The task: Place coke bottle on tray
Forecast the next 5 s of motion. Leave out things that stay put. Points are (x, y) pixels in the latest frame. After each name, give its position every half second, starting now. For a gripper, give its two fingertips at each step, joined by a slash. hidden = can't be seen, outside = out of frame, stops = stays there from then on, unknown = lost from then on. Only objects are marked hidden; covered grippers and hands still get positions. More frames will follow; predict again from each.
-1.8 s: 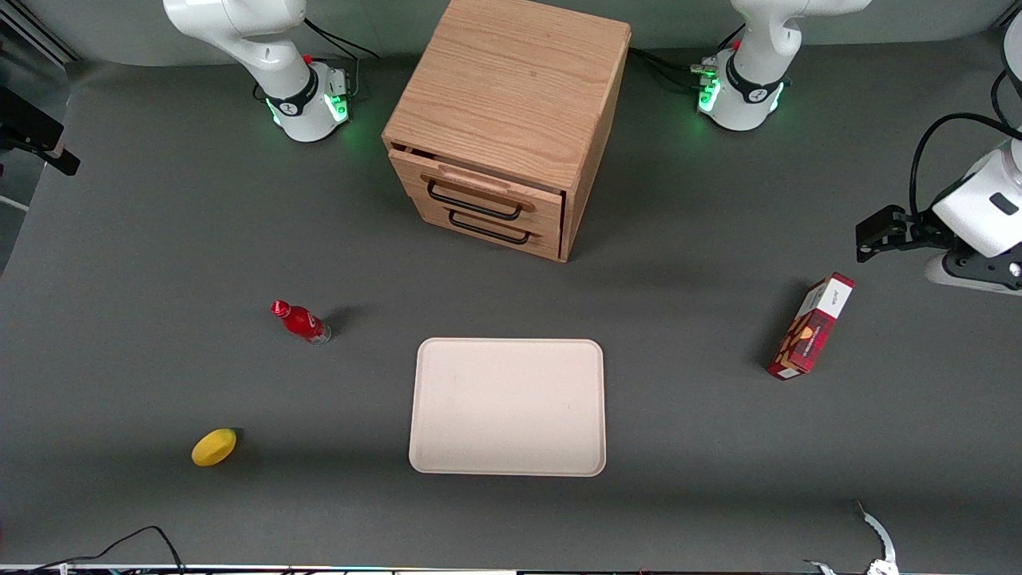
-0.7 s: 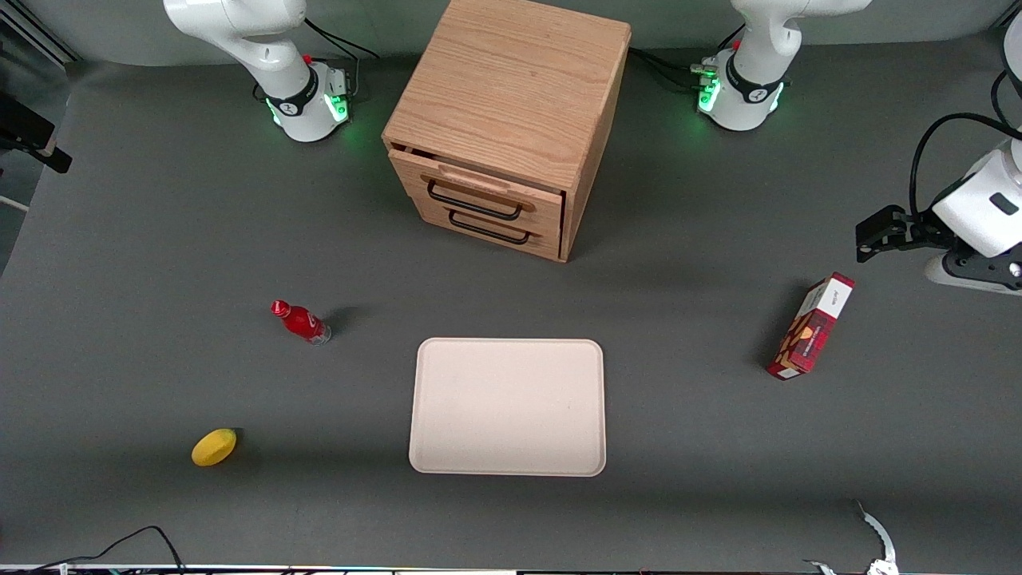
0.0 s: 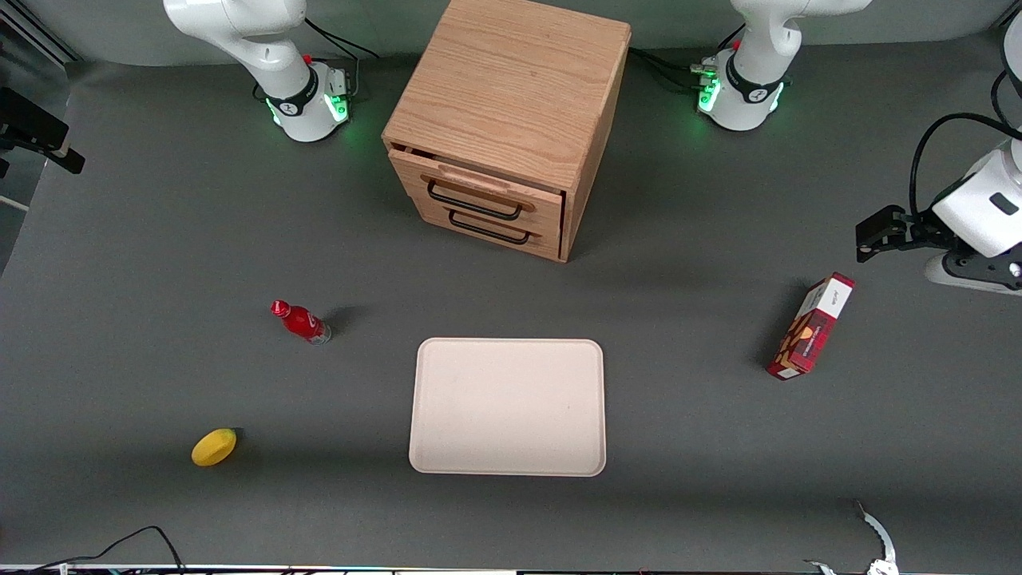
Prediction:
gripper: (9, 173)/(79, 168) (16, 178)/(86, 174) (29, 194)/(98, 190) (93, 241)/(156, 238) (151, 272)/(208, 270) (200, 280)/(252, 279) (229, 290)/(278, 288) (248, 305)/(294, 302) (254, 311)/(300, 307) (265, 311)/(295, 308) (273, 311)/(289, 310)

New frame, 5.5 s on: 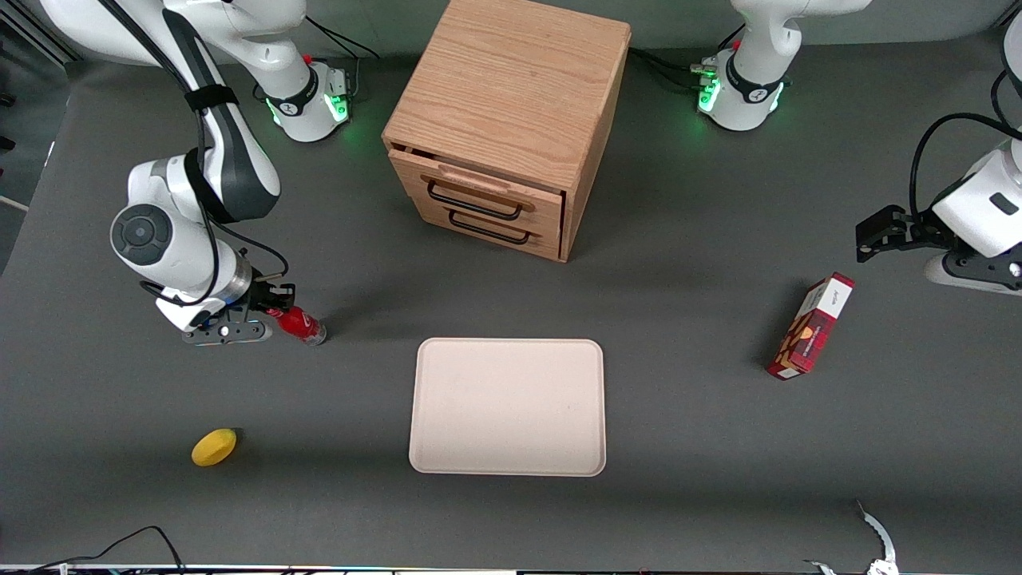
red coke bottle: (295, 323) (253, 295) (229, 283) (278, 296) (355, 329) (385, 353) (409, 376) (424, 398) (418, 414) (428, 420) (430, 427)
gripper: (269, 309)/(285, 308) (224, 280)/(242, 279) (190, 260)/(210, 260) (235, 273)/(256, 270) (329, 313)/(348, 309) (383, 360)/(401, 355) (408, 380)/(426, 376) (404, 387)/(422, 383) (399, 402)/(416, 399) (410, 407)/(427, 403) (405, 412)/(432, 406)

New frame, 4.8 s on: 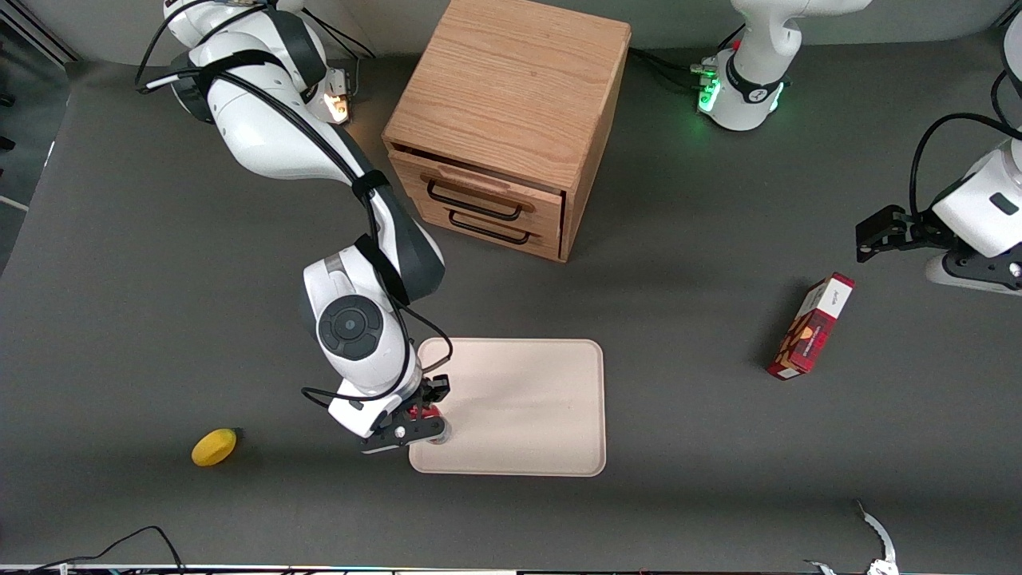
gripper: (409, 409)/(428, 405) (392, 414)/(441, 403) (386, 411)/(437, 400) (365, 401)/(420, 390) (307, 358)/(363, 351) (217, 303)/(275, 298) (133, 265)/(193, 262) (51, 207)/(118, 207) outside/(38, 148) outside/(48, 150) (1, 181)/(76, 178)

